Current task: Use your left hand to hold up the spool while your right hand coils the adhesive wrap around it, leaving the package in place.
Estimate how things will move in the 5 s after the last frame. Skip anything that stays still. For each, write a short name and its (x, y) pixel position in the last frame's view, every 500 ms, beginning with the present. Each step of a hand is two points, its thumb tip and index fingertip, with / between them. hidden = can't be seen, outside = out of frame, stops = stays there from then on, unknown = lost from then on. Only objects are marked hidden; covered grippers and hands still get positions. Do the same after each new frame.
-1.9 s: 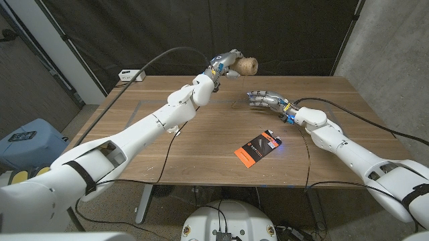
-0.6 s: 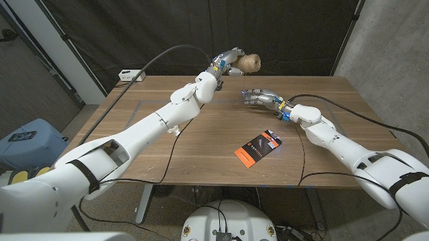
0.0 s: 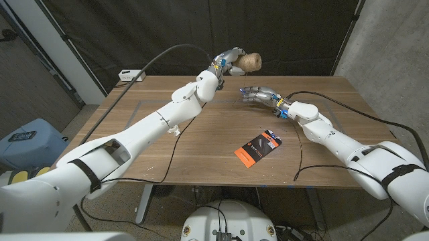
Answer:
right hand: (245, 94)/(241, 90) (242, 94)/(237, 91) (240, 95)/(234, 92) (238, 96)/(232, 93) (237, 96)/(232, 95) (238, 97)/(234, 96) stops

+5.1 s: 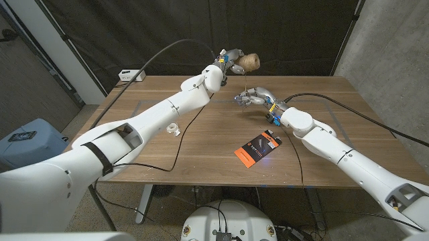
brown twine spool: (247, 63) (247, 65) (247, 67) (247, 69) (247, 70) (247, 71) (248, 71) (250, 73) (252, 74) (253, 76) (256, 78)
left hand: (243, 72)/(244, 56) (243, 74)/(244, 57) (243, 76)/(245, 59) (242, 78)/(244, 61) (241, 79)/(244, 62) (241, 79)/(245, 63) (242, 80)/(245, 63) (243, 81)/(247, 65) (246, 82)/(249, 66) (247, 84)/(250, 68) (249, 85)/(253, 70)
right hand: (238, 98)/(235, 98) (237, 96)/(234, 96) (237, 95)/(233, 95) (237, 94)/(234, 93) (238, 92)/(235, 92) (241, 91)/(237, 91) (244, 90)/(240, 90) (248, 88)/(245, 88) (250, 84)/(247, 83) (249, 79)/(246, 78) (247, 76)/(244, 75)

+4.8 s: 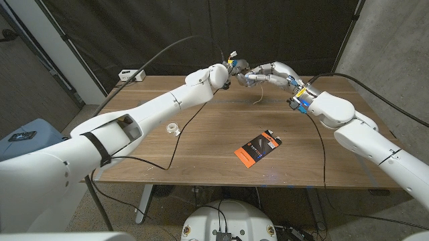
brown twine spool: (255, 77) (258, 79) (260, 81) (261, 85) (262, 88) (263, 90) (264, 90) (265, 91) (266, 93) stops
left hand: (248, 84)/(251, 70) (251, 86)/(255, 72) (254, 88)/(257, 74) (255, 92)/(259, 77) (255, 95)/(259, 80) (256, 96)/(260, 81) (256, 98)/(260, 82) (257, 99)/(261, 83) (258, 100)/(262, 84) stops
right hand: (248, 77)/(245, 76) (246, 74)/(243, 73) (245, 72)/(241, 71) (246, 69)/(243, 68) (247, 65)/(245, 64) (249, 62)/(246, 61) (250, 59)/(247, 58) (251, 56)/(248, 54) (252, 54)/(249, 52) (253, 52)/(250, 50) (257, 50)/(254, 47)

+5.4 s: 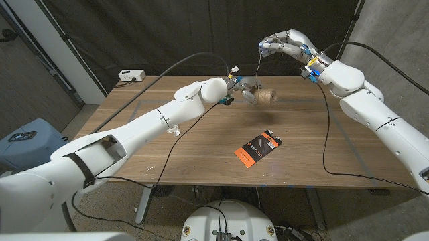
brown twine spool: (265, 96) (265, 95) (265, 95) (264, 94) (262, 94) (260, 94) (259, 93) (258, 92) (257, 92) (257, 89) (257, 87)
left hand: (256, 103)/(261, 86) (255, 103)/(261, 85) (255, 102)/(261, 84) (254, 102)/(260, 84) (252, 102)/(258, 83) (251, 101)/(257, 82) (250, 101)/(256, 82) (249, 100)/(255, 81) (247, 99)/(254, 80) (247, 97)/(255, 78) (247, 95)/(255, 76)
right hand: (261, 47)/(259, 44) (264, 46)/(262, 44) (266, 47)/(264, 45) (269, 48)/(267, 46) (273, 49)/(271, 47) (277, 52)/(275, 50) (282, 56)/(279, 54) (286, 59)/(284, 57) (288, 62)/(286, 60) (287, 68)/(284, 66) (286, 72)/(284, 70)

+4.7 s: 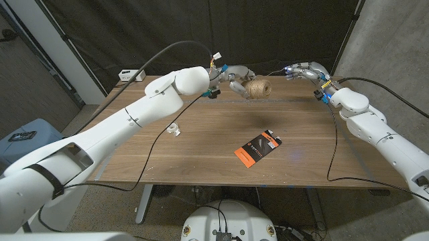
brown twine spool: (257, 88) (257, 86) (254, 84) (252, 81) (249, 79) (247, 77) (247, 74) stops
left hand: (247, 96)/(255, 78) (247, 94)/(255, 76) (245, 92)/(253, 73) (242, 90)/(250, 71) (241, 88)/(248, 68) (239, 86)/(246, 66) (240, 84)/(245, 64) stops
right hand: (287, 70)/(284, 68) (286, 74)/(284, 72) (284, 76)/(282, 74) (282, 81)/(279, 79) (278, 86)/(276, 84) (276, 90)/(273, 88) (271, 92)/(269, 90) (268, 94)/(265, 92) (265, 96)/(263, 94) (263, 98)/(261, 96) (260, 100)/(257, 98)

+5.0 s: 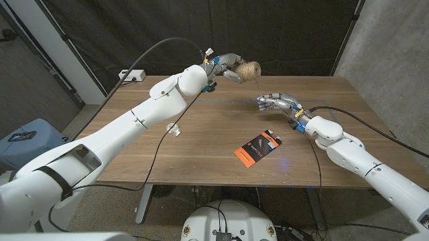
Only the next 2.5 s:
brown twine spool: (247, 72) (245, 72) (242, 71) (237, 71) (234, 72) (233, 72)
left hand: (241, 82)/(244, 62) (240, 82)/(242, 62) (237, 82)/(239, 62) (233, 82)/(234, 62) (230, 83)/(231, 63) (228, 83)/(229, 63)
right hand: (260, 100)/(257, 98) (256, 102)/(254, 100) (252, 104)/(249, 102) (248, 105)/(244, 103) (245, 105)/(241, 104) (244, 105)/(240, 104)

